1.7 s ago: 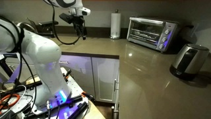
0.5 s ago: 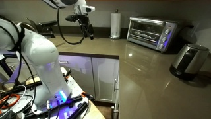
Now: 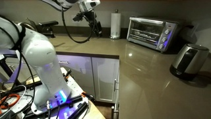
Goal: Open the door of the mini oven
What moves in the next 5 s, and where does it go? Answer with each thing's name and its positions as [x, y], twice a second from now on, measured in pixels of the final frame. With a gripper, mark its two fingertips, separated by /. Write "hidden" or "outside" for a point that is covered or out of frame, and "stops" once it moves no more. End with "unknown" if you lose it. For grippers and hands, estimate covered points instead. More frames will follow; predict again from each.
gripper: [101, 36]/[98, 36] [112, 31]/[112, 31] [122, 23]/[122, 23] [122, 24]/[122, 24] [122, 23]/[122, 23] [124, 18]/[124, 18] [133, 12]/[133, 12] [138, 12]/[138, 12] [138, 14]/[138, 14] [138, 12]/[138, 12] [138, 6]/[138, 6]

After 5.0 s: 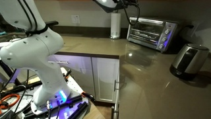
gripper: [138, 6]/[138, 6] [139, 12]/[139, 12] [142, 17]/[142, 17] [142, 19]/[141, 19] [142, 15]/[142, 15] [145, 12]/[144, 12] [145, 17]/[145, 17] [144, 19]/[144, 19] [141, 20]/[141, 20] [146, 14]/[146, 14] [149, 15]/[149, 15]

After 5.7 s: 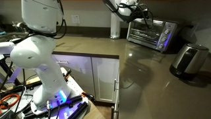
gripper: [148, 18]/[148, 18] [146, 18]/[146, 18] [141, 19]/[141, 19] [141, 18]/[141, 18] [146, 13]/[146, 13] [148, 14]/[148, 14] [148, 18]/[148, 18] [147, 18]/[147, 19] [141, 22]/[141, 22] [141, 20]/[141, 20] [145, 11]/[145, 11]

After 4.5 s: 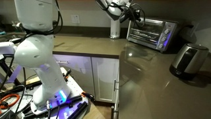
mini oven glass door: [145, 31] [145, 31] [145, 31] [145, 31] [145, 31] [144, 31] [144, 32] [142, 33] stops
gripper: [141, 20]/[141, 21] [145, 12]/[145, 12] [146, 16]/[146, 16] [145, 18]/[145, 18] [141, 20]/[141, 20] [138, 22]/[138, 22] [138, 21]/[138, 21] [137, 24]/[137, 24] stops

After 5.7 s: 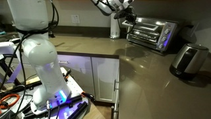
mini oven glass door: [141, 34] [141, 34] [141, 35] [140, 35] [140, 36] [140, 36] [139, 37] [139, 38] [138, 40] [137, 42] [136, 45]
gripper: [136, 25]/[135, 25] [136, 25]/[135, 25] [135, 26]/[135, 26] [134, 28]/[133, 28] [133, 29]/[133, 29] [132, 30]/[132, 30] [132, 32]/[131, 32] [130, 34]/[130, 34] [127, 36]/[127, 36] [122, 40]/[122, 40] [117, 42]/[117, 42]

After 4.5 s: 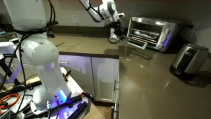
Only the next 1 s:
mini oven glass door: [137, 42] [136, 45] [136, 46]
gripper: [122, 40]/[122, 40] [118, 42]/[118, 42] [114, 35]/[114, 35]

